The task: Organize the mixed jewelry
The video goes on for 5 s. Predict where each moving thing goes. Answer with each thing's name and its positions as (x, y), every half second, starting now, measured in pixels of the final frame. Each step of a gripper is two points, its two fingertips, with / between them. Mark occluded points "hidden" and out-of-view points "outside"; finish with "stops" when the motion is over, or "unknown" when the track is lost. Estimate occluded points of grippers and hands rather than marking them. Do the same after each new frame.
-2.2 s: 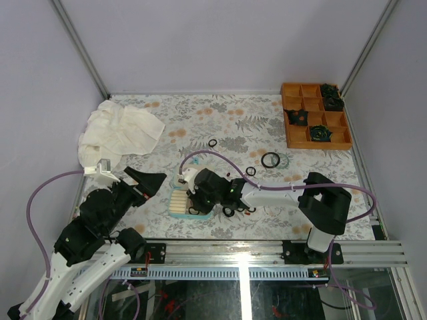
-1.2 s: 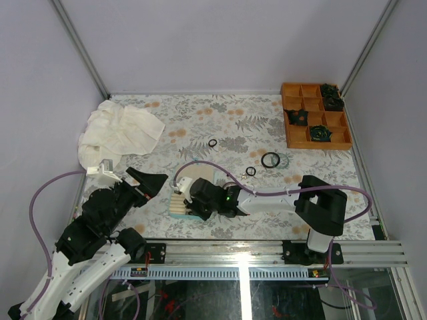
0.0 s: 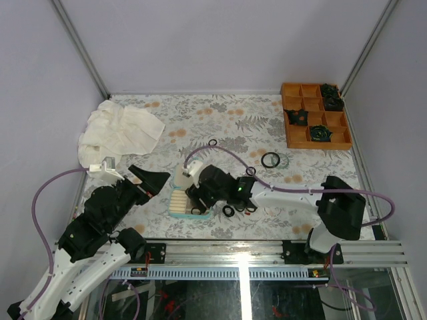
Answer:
robot's right gripper: (193, 204)/(203, 192) (207, 167)/(218, 163) (196, 151)/(201, 149) (196, 161)/(201, 158) (192, 164)/(198, 161) (191, 164)/(195, 161) (191, 165)/(195, 162) (193, 164)/(197, 162) (192, 165)/(195, 163) (193, 163)/(193, 163) (193, 160)/(193, 160)

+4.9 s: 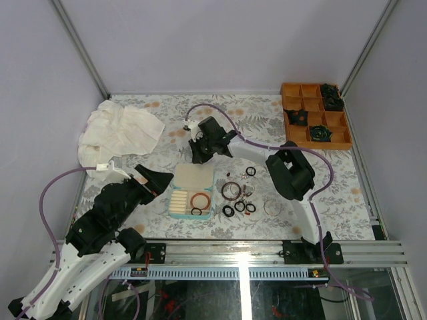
small black ring: (196, 211) (197, 215) (197, 217) (198, 216) (200, 218) hidden hidden hidden hidden hidden (207, 214)
robot's left gripper: (157, 184)/(171, 174) (157, 184)/(171, 174) (154, 184)/(168, 175) (151, 185)/(165, 176) (150, 187)/(164, 177) (149, 187)/(162, 177) (149, 187)/(162, 177) (149, 186)/(163, 176) (150, 185)/(164, 176) (150, 185)/(164, 176) (161, 186)/(173, 178)
robot's right gripper: (193, 162)/(193, 162) (190, 162)/(190, 162) (186, 175)/(186, 175) (185, 205)/(185, 205) (188, 216)/(188, 216) (191, 224)/(194, 218) (190, 225)/(195, 218) (194, 223)/(200, 214) (196, 221)/(203, 210) (199, 213)/(207, 202) (204, 204)/(210, 198)

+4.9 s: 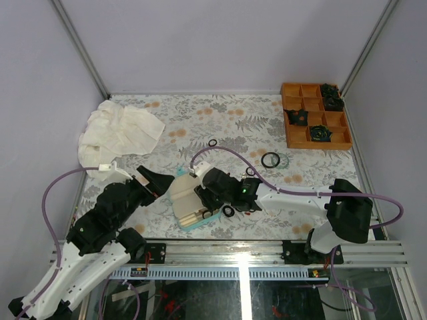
robot's left gripper: (158, 186)/(172, 177) (175, 188)/(176, 187) (180, 196)/(180, 196) (186, 204)/(186, 204) (189, 205)/(189, 205) (189, 202)/(190, 201) (185, 200)/(190, 196) (177, 189)/(193, 181) stops
robot's right gripper: (203, 204)/(210, 197) (210, 212)/(216, 207) (210, 212)/(215, 207) (210, 211)/(216, 206) (213, 205)/(223, 196) (237, 199)/(249, 193) (248, 188)/(257, 186) (252, 184)/(260, 183) (246, 174)/(250, 173) stops

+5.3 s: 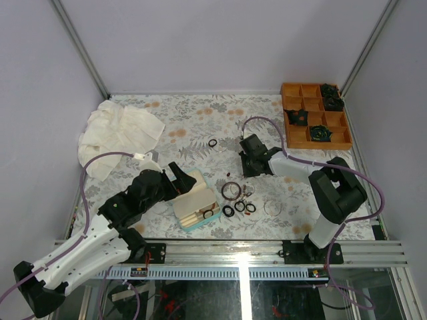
small silver earring: (244, 176) (244, 175) (230, 173) (220, 175) (214, 178) hidden hidden hidden hidden (263, 251) (265, 252)
robot's left gripper: (176, 186)/(194, 179) (176, 186)/(194, 179) (185, 184)/(199, 179) (201, 181)/(208, 182) (210, 182)/(213, 181) (211, 182)/(212, 181) (211, 183)/(212, 182) (211, 183)/(211, 182) (211, 182)/(211, 182) (208, 182)/(208, 182) (200, 182)/(206, 179)
robot's right gripper: (245, 174)/(247, 174) (246, 174)/(246, 174) (232, 168)/(232, 168) (221, 177)/(221, 177) (214, 179)/(214, 179) (211, 182)/(211, 182) (211, 183)/(211, 183) (211, 182)/(211, 182) (211, 183)/(210, 183) (213, 185)/(214, 185) (217, 174)/(225, 173)

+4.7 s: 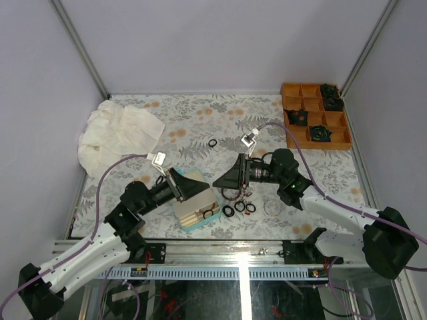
small silver earring: (263, 251) (268, 253) (268, 253) (268, 253) (268, 253) (268, 253) (268, 253) (268, 253) (264, 247) (254, 228) (244, 209)
robot's left gripper: (207, 183)/(208, 183) (198, 182)/(206, 180) (198, 188)/(210, 185) (197, 189)/(209, 186) (198, 189)/(211, 186) (197, 190)/(209, 187) (196, 190)/(209, 188) (196, 190)/(209, 188) (196, 190)/(209, 188) (196, 190)/(209, 188) (196, 191)/(202, 189)
robot's right gripper: (213, 184)/(215, 182) (225, 175)/(236, 175) (246, 186)/(257, 186) (254, 200)/(261, 200) (264, 216)/(271, 217) (267, 243)/(273, 242) (264, 249)/(269, 247) (265, 252)/(270, 250) (266, 251)/(268, 251) (260, 238)/(261, 238) (246, 209)/(247, 209)

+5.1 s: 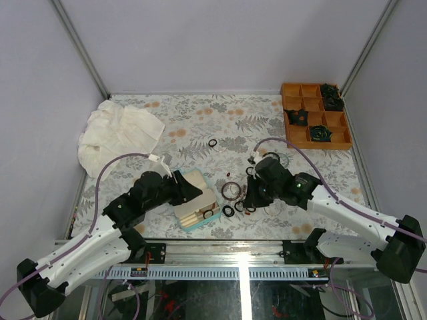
small silver earring: (243, 206) (228, 190) (225, 185) (226, 185) (225, 187) (221, 188) (216, 193) (210, 196) (207, 195) stops
robot's left gripper: (196, 192)/(201, 190) (196, 201)/(197, 200) (197, 204)/(197, 204) (196, 206)/(196, 206) (196, 212)/(196, 212) stops
robot's right gripper: (244, 205)/(244, 205) (228, 185)/(229, 185) (227, 185)/(227, 186) (231, 184)/(231, 184) (227, 185)/(227, 186) (225, 188)/(225, 189) (219, 190)/(219, 191) (213, 196)/(214, 196) (209, 194)/(209, 194) stops

